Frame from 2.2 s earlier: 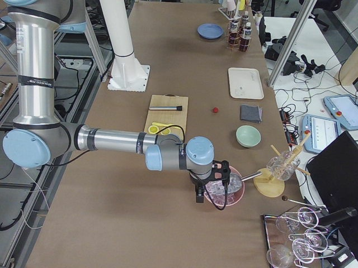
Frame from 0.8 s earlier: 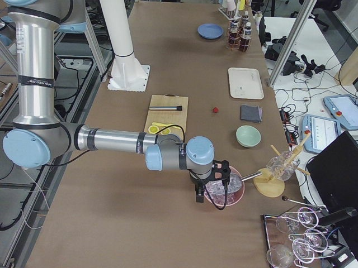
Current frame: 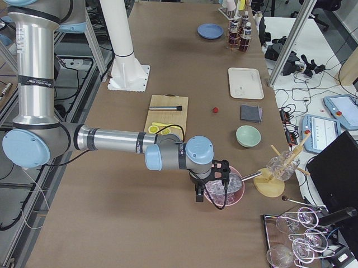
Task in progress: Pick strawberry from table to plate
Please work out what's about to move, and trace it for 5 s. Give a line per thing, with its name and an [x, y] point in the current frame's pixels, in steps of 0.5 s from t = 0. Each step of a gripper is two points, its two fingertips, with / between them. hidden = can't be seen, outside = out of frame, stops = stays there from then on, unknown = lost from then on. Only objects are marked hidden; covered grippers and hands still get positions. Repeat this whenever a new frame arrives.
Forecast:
robot's left gripper: outside/[211, 0] outside outside/[216, 3] outside/[216, 5] [216, 7]/[213, 12] [213, 16]/[211, 21] [212, 20]/[209, 25] [212, 21]/[210, 26] [212, 21]/[211, 25] stops
robot's right gripper: [200, 176]/[200, 197] [201, 175]/[201, 196] [210, 164]/[210, 184] [219, 139]/[219, 156] [219, 122]/[219, 137] [220, 114]/[219, 129] [220, 112]/[219, 126] stops

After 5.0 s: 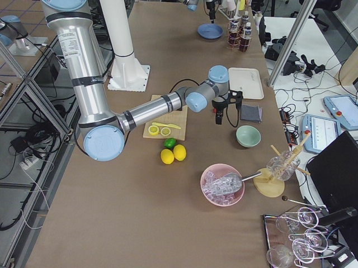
blue plate: [210, 31] [210, 31] [210, 31] [209, 32] [209, 32] [211, 31] [205, 46] [198, 61] [190, 68] [186, 73] [189, 76]
robot's left gripper: [214, 19]/[212, 24] [212, 24]/[211, 28] [211, 26]/[209, 29] [209, 27]/[208, 27] [208, 25]/[208, 25] [208, 27]/[209, 27] [204, 43]/[204, 43] [196, 56]/[196, 56] [185, 64]/[186, 64] [183, 68]/[183, 68] [187, 69]/[188, 69]
robot's right gripper: [222, 110]/[220, 124] [222, 110]/[220, 124] [222, 110]/[220, 124] [220, 111]/[218, 125] [218, 111]/[216, 125] [217, 108]/[216, 122] [218, 103]/[217, 117] [218, 94]/[216, 107] [215, 95]/[214, 107] [213, 96]/[211, 107] [211, 96]/[209, 107]

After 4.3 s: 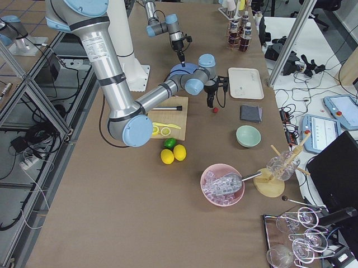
blue plate: [185, 73] [188, 75] [190, 77] stops
red strawberry: [215, 110] [215, 110] [215, 110] [215, 110] [215, 110] [216, 109] [218, 105] [212, 94] [204, 81] [198, 76] [194, 76]
robot's left gripper: [183, 67]/[183, 67] [186, 69]/[186, 69] [191, 65]/[193, 66] [196, 58]/[199, 60] [198, 56]/[202, 58] [200, 54]/[203, 56] [201, 53]/[204, 55] [205, 47]/[207, 50] [212, 33]/[213, 36] [211, 24]/[210, 28] [210, 21]/[209, 25]
robot's right gripper: [213, 96]/[211, 107] [212, 96]/[210, 107] [211, 96]/[209, 107] [214, 100]/[213, 111] [217, 103]/[216, 113] [215, 107]/[215, 112] [218, 104]/[218, 107] [218, 93]/[218, 97] [206, 79]/[206, 83] [191, 71]/[191, 74] [191, 72]/[191, 75]

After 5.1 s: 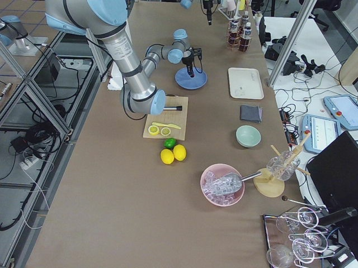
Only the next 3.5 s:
red strawberry: [192, 75] [197, 76] [201, 76] hidden hidden hidden hidden [200, 76]
robot's left gripper: [210, 21]/[209, 25] [210, 21]/[210, 26] [210, 21]/[210, 25] [210, 18]/[209, 23] [209, 6]/[208, 10] outside outside outside
robot's right gripper: [192, 74]/[192, 77] [193, 72]/[194, 79] [198, 63]/[197, 72] [207, 78]/[207, 88] [210, 109]/[212, 121] [204, 141]/[206, 157] [200, 162]/[200, 181] [200, 163]/[200, 183]

